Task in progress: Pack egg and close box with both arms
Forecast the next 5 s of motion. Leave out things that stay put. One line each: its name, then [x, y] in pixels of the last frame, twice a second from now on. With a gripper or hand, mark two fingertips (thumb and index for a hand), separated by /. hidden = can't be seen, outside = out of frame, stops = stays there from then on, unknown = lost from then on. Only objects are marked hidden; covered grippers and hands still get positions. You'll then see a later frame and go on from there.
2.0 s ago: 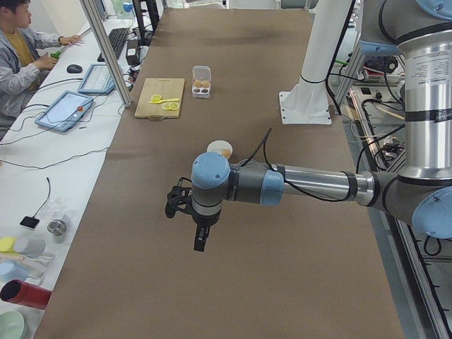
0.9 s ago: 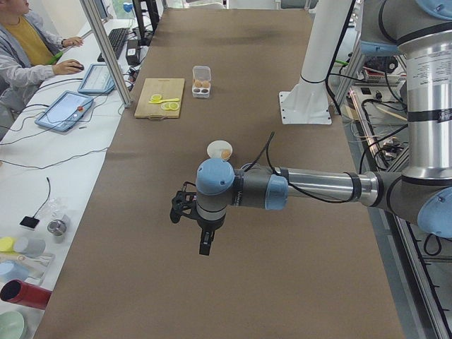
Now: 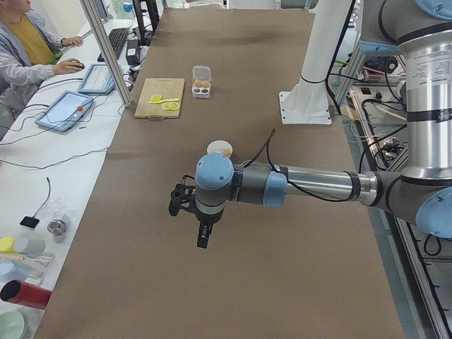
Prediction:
brown egg: [226, 153] hidden hidden [226, 153] [226, 153] [226, 153] [226, 153] [226, 153] [225, 151] [225, 145] [225, 139]
hand on the right: [75, 45]/[83, 43] [75, 35]/[83, 33] [97, 33]/[105, 30] [118, 32]/[127, 29] [117, 33]/[126, 30] [117, 33]/[125, 30] [116, 34]/[124, 31] stops
robot's left gripper: [203, 243]/[209, 217] [197, 221]/[206, 197] [189, 175]/[203, 158] [198, 146]/[214, 138] [200, 151]/[217, 147] [207, 153]/[224, 150] [212, 153]/[227, 151] [214, 154]/[229, 152] [215, 156]/[229, 153] [219, 155]/[228, 153] [220, 139]/[228, 137]

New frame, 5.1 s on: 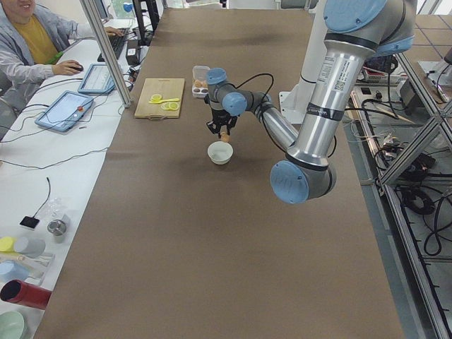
brown egg: [225, 137] [214, 117] [202, 97] [203, 92] [204, 86] [205, 84] [206, 87] stops
robot's left gripper: [217, 133]/[225, 130] [207, 110]/[214, 106] [199, 97]/[206, 94] [204, 86]/[211, 84] [202, 79]/[208, 78] [200, 82]/[206, 81] [200, 85]/[206, 83] [200, 84]/[206, 82] [201, 83]/[207, 81] [200, 84]/[208, 80] [197, 85]/[209, 78]

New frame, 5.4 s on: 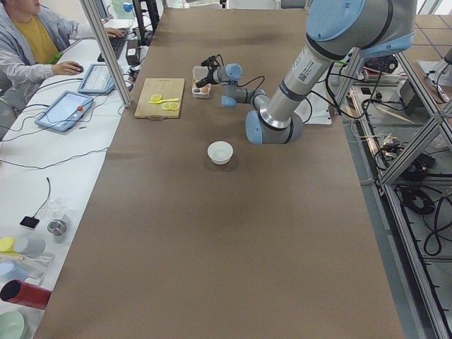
hand on the left: [76, 65]/[83, 69] [76, 65]/[83, 69] [76, 65]/[83, 68] [75, 64]/[83, 67] [75, 64]/[83, 68] [68, 60]/[75, 64] [57, 53]/[65, 60] [49, 49]/[56, 56] [50, 54]/[56, 60] [51, 58]/[55, 63] [51, 58]/[56, 62]
hand on the right: [115, 37]/[124, 35] [115, 37]/[124, 35] [115, 37]/[124, 35] [115, 37]/[124, 35] [115, 37]/[124, 35] [115, 37]/[124, 35] [115, 37]/[124, 35] [108, 35]/[117, 32] [60, 21]/[63, 16] [18, 9]/[16, 1] [16, 10]/[13, 2]
robot's left gripper: [189, 88]/[198, 78] [176, 106]/[181, 92] [159, 142]/[166, 127] [154, 175]/[160, 156] [152, 197]/[158, 176] [152, 203]/[158, 180] [152, 203]/[158, 180] [151, 205]/[159, 182] [164, 224]/[171, 200] [179, 236]/[185, 211] [187, 244]/[191, 218]
robot's right gripper: [222, 9]/[220, 5] [216, 14]/[214, 10] [206, 32]/[206, 27] [209, 53]/[209, 50] [208, 64]/[208, 64] [203, 72]/[203, 72] [199, 74]/[199, 74] [196, 46]/[196, 46] [207, 25]/[207, 24] [219, 12]/[218, 7] [223, 10]/[222, 4]

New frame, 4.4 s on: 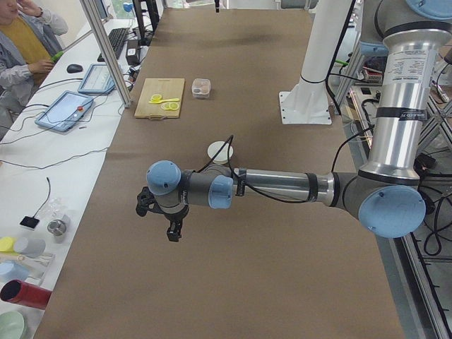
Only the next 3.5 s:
robot's left gripper: [178, 236]/[184, 211] [186, 242]/[191, 217] [183, 253]/[187, 227] [187, 253]/[189, 227] [188, 246]/[191, 220] [190, 241]/[193, 215] stops

